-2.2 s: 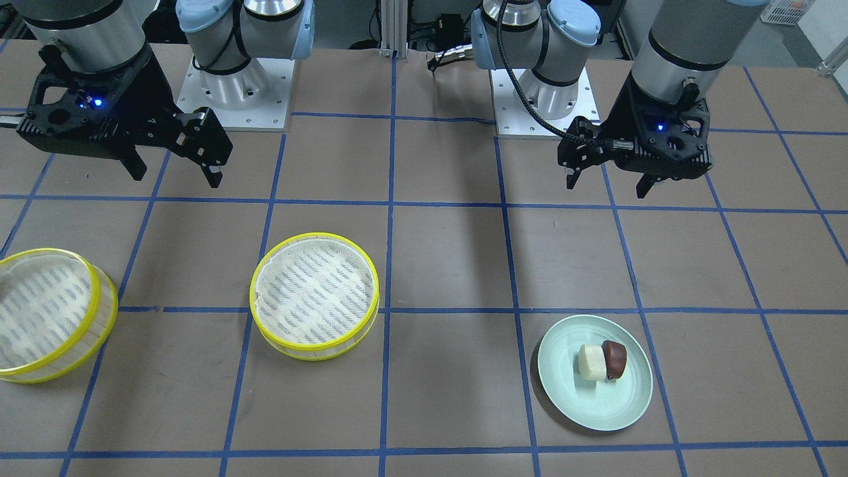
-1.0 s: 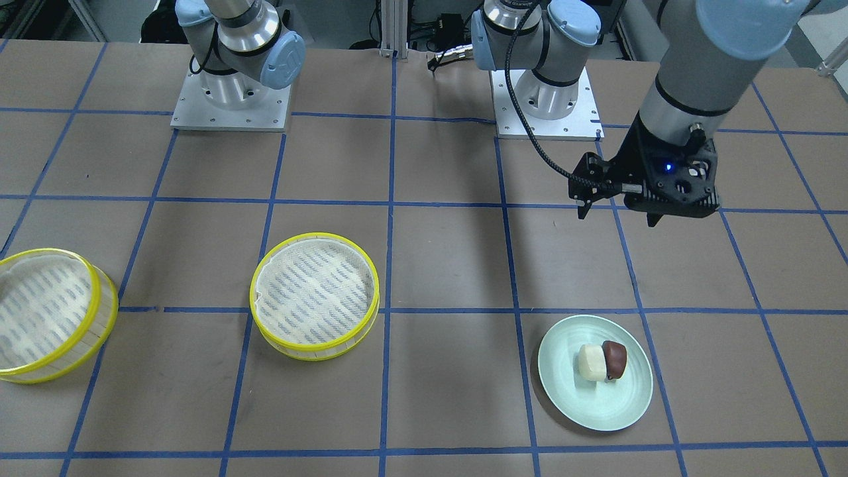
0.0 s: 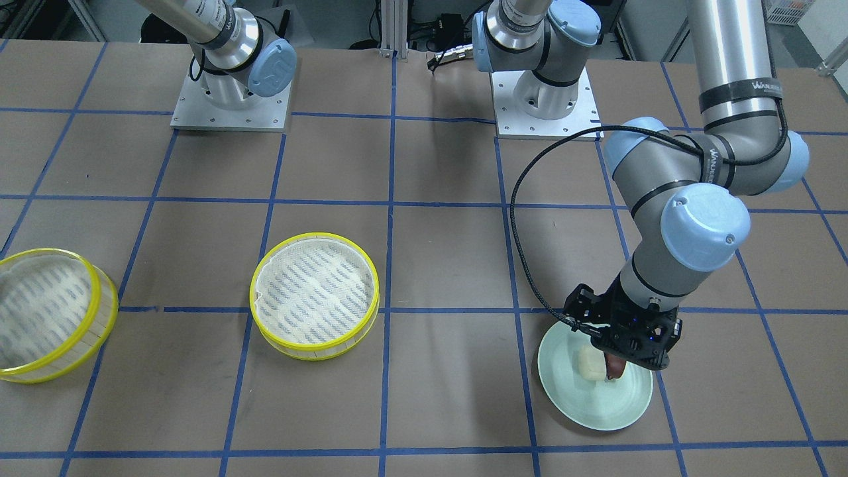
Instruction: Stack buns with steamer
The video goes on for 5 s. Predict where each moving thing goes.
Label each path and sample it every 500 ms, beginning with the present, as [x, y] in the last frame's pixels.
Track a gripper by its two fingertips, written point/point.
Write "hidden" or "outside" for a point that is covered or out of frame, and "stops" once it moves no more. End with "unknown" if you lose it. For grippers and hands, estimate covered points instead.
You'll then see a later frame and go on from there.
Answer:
yellow-rimmed steamer tray: [46, 315] [46, 313] [46, 310] [33, 311] [24, 311] [25, 309] [34, 311] [50, 311] [67, 309] [101, 306] [173, 299]
white bun: [591, 362] hidden hidden hidden hidden [497, 341] hidden hidden hidden [351, 299] hidden
robot's left gripper: [630, 348]/[576, 327] [624, 376]/[575, 355] [610, 385]/[568, 366] [598, 379]/[582, 372] [580, 375]/[575, 373] [482, 345]/[478, 345] [376, 302]/[372, 302] [354, 286]/[351, 286] [357, 286]/[342, 287] [378, 286]/[330, 287] [447, 305]/[395, 303]
robot's right gripper: outside outside outside outside outside outside outside outside [6, 286]/[2, 284] [33, 278]/[29, 276] [109, 259]/[105, 257]

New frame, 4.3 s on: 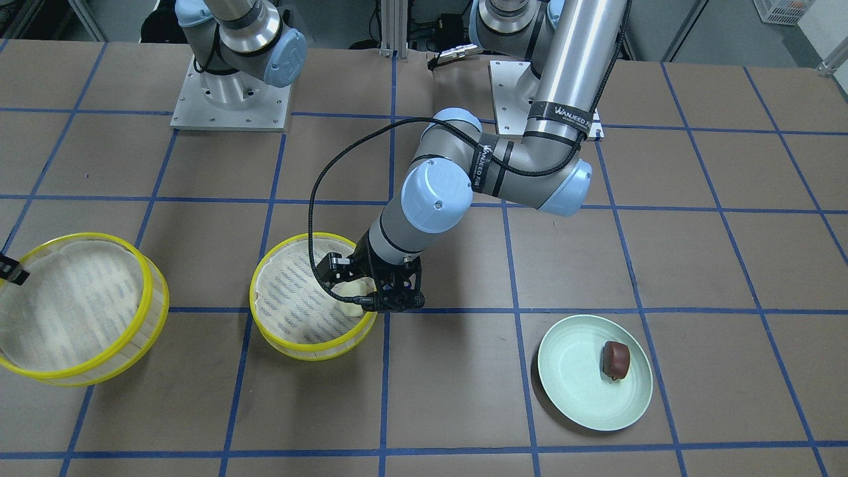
yellow-rimmed steamer tray: [80, 309] [152, 301] [224, 293] [296, 286] [306, 283] [310, 280] stops
brown bun: [615, 359] [615, 359] [615, 359] [615, 359] [615, 359] [615, 359] [615, 360] [615, 360] [593, 353] [561, 343] [524, 330]
robot's left gripper: [373, 285]/[329, 287] [418, 299]/[367, 298] [525, 311]/[471, 306] [603, 318]/[547, 308] [640, 332]/[588, 317] [646, 353]/[596, 336] [635, 358]/[591, 343] [620, 355]/[604, 350] [625, 354]/[619, 352] [604, 346]/[598, 345] [515, 318]/[510, 318]
robot's right gripper: [23, 280]/[19, 278] [83, 265]/[79, 263] [188, 259]/[184, 257] [244, 264]/[239, 263] [253, 261]/[249, 260] [253, 263]/[249, 262] [253, 262]/[249, 260] [254, 254]/[250, 253] [253, 256]/[242, 253] [257, 263]/[217, 253] [190, 241]/[129, 225]

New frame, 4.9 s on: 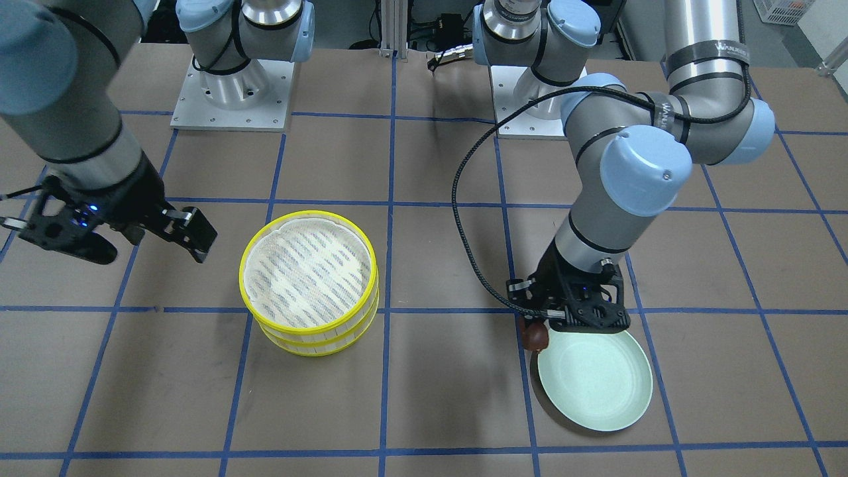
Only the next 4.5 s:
brown bun: [535, 334] [470, 312] [404, 290] [338, 268] [331, 266] stops
robot's left gripper: [534, 324]/[529, 324] [426, 285]/[421, 285] [358, 256]/[354, 257] [349, 256]/[329, 257] [367, 254]/[316, 256] [391, 257]/[337, 258] [483, 262]/[424, 256] [592, 236]/[528, 230] [641, 189]/[574, 181] [643, 175]/[577, 167]
robot's right gripper: [206, 254]/[147, 238] [175, 158]/[106, 145] [174, 144]/[102, 129] [179, 145]/[108, 130] [194, 148]/[124, 136] [207, 147]/[138, 138] stops

